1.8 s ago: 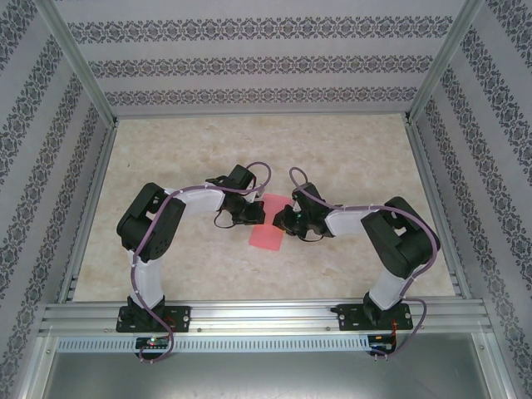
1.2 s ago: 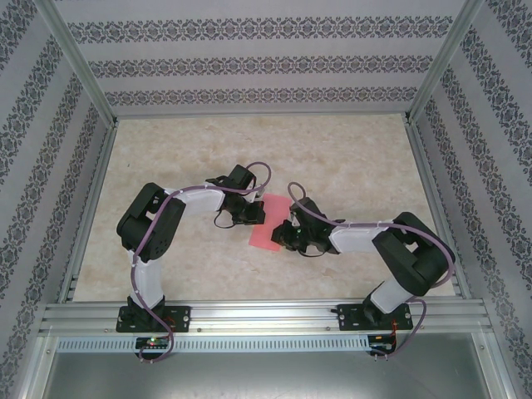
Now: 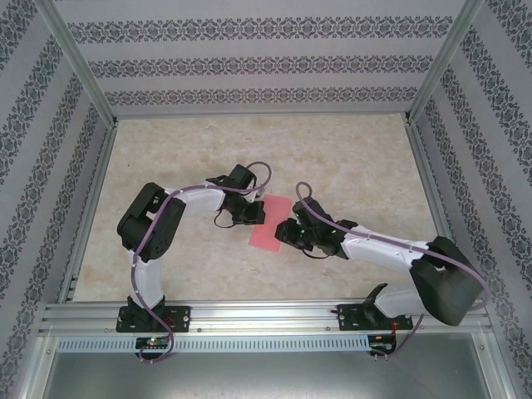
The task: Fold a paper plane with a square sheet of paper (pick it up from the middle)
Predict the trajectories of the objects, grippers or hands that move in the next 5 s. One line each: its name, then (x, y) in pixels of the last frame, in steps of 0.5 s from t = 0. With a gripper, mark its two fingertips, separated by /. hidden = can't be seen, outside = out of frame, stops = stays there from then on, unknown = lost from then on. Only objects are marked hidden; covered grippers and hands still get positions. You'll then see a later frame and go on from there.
robot's left gripper: (262, 224)/(263, 224) (251, 220)/(259, 219) (242, 219)/(251, 216) (244, 220)/(253, 217) (247, 225)/(256, 221) (251, 227)/(260, 224) (251, 230)/(260, 226) (251, 230)/(260, 227) (248, 230)/(259, 227) (251, 234)/(261, 231) (252, 234)/(261, 232)
robot's right gripper: (277, 235)/(283, 238) (282, 223)/(291, 227) (273, 219)/(281, 223) (273, 222)/(282, 226) stops

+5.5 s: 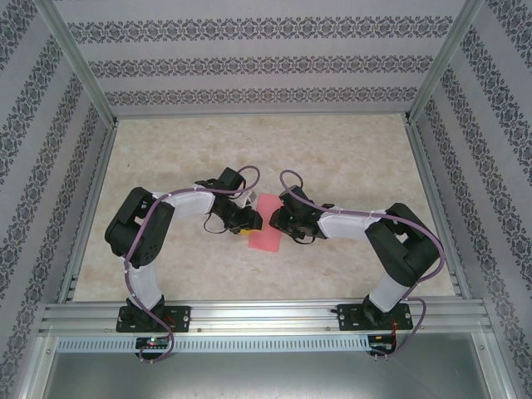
robot's left gripper: (253, 233)/(261, 230) (255, 229)/(263, 227) (261, 225)/(268, 222) (264, 220)/(271, 217) (267, 218)/(274, 214) (268, 217)/(275, 213) (268, 217)/(275, 213) (267, 216)/(274, 212) (252, 209)/(262, 205) (248, 223)/(253, 221) (256, 232)/(261, 230)
robot's right gripper: (273, 223)/(282, 228) (276, 219)/(285, 225) (282, 220)/(295, 227) (273, 228)/(290, 232) (247, 237)/(267, 232) (247, 246)/(265, 237) (253, 241)/(265, 236) (262, 236)/(262, 236) (264, 235)/(264, 235) (271, 233)/(271, 233) (277, 231)/(277, 231)

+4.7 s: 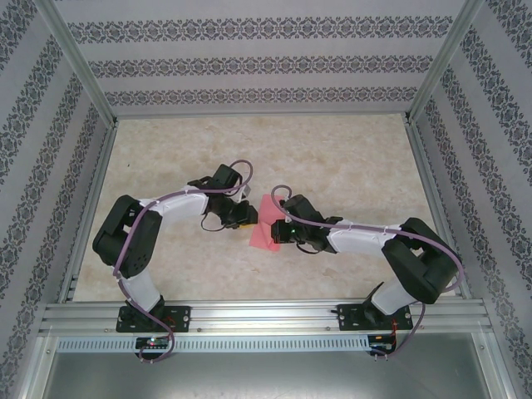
robot's left gripper: (251, 226)/(257, 224) (257, 234)/(261, 233) (256, 236)/(260, 236) (256, 237)/(260, 236) (256, 237)/(261, 236) (256, 237)/(261, 236) (256, 237)/(261, 236) (256, 236)/(261, 236) (256, 236)/(261, 236) (256, 236)/(261, 235) (256, 229)/(262, 228)
robot's right gripper: (272, 232)/(272, 232) (279, 232)/(279, 232) (279, 228)/(279, 228) (278, 226)/(278, 226) (280, 227)/(280, 227) (280, 226)/(280, 226) (280, 227)/(281, 227) (281, 228)/(282, 228) (279, 223)/(280, 223) (279, 227)/(281, 227) (278, 228)/(280, 228)

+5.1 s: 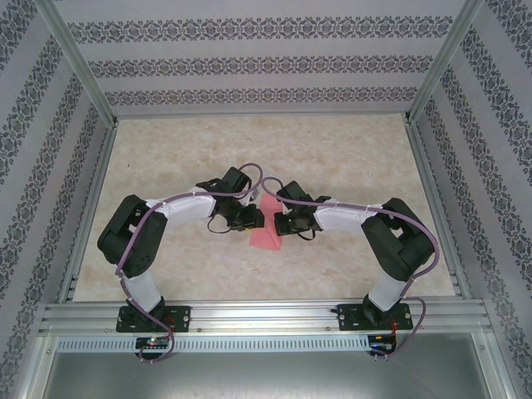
robot's left gripper: (257, 228)/(262, 227) (268, 218)/(272, 217) (268, 224)/(271, 222) stops
robot's right gripper: (278, 228)/(280, 228) (278, 228)/(279, 228) (278, 228)/(279, 228) (278, 226)/(284, 226) (270, 234)/(271, 235) (267, 237)/(268, 237) (273, 242)/(274, 243) (272, 243)/(274, 243) (272, 243)/(274, 244) (276, 248)/(278, 249) (278, 250)/(280, 251)

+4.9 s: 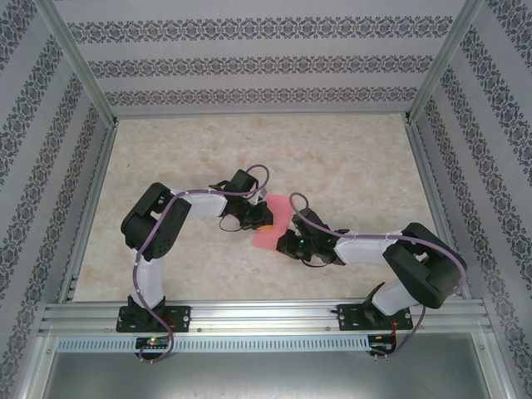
robot's left gripper: (270, 226)/(272, 225) (270, 226)/(272, 225) (270, 226)/(272, 225) (270, 226)/(273, 225) (267, 225)/(273, 223) (262, 221)/(268, 219) (270, 227)/(273, 226) (273, 234)/(276, 233) (270, 229)/(273, 228) (263, 219)/(265, 218) (258, 213)/(262, 211)

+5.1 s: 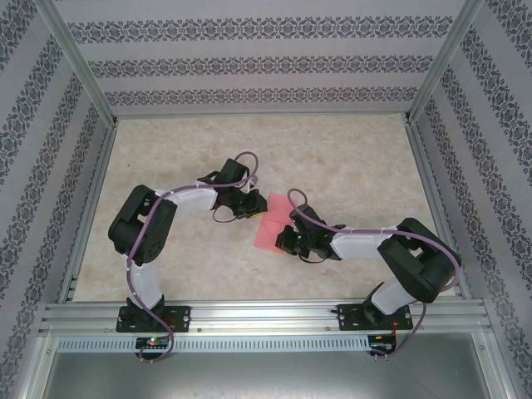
robot's left gripper: (264, 213)/(267, 212) (273, 230)/(275, 229) (272, 230)/(274, 229) (270, 227)/(273, 227) stops
robot's right gripper: (278, 245)/(278, 245) (279, 245)/(279, 245) (271, 234)/(272, 234) (271, 238)/(272, 238) (275, 241)/(277, 242) (278, 246)/(280, 247) (282, 244)/(283, 244) (275, 243)/(276, 244) (284, 249)/(286, 251) (284, 227)/(292, 233) (279, 228)/(287, 234)

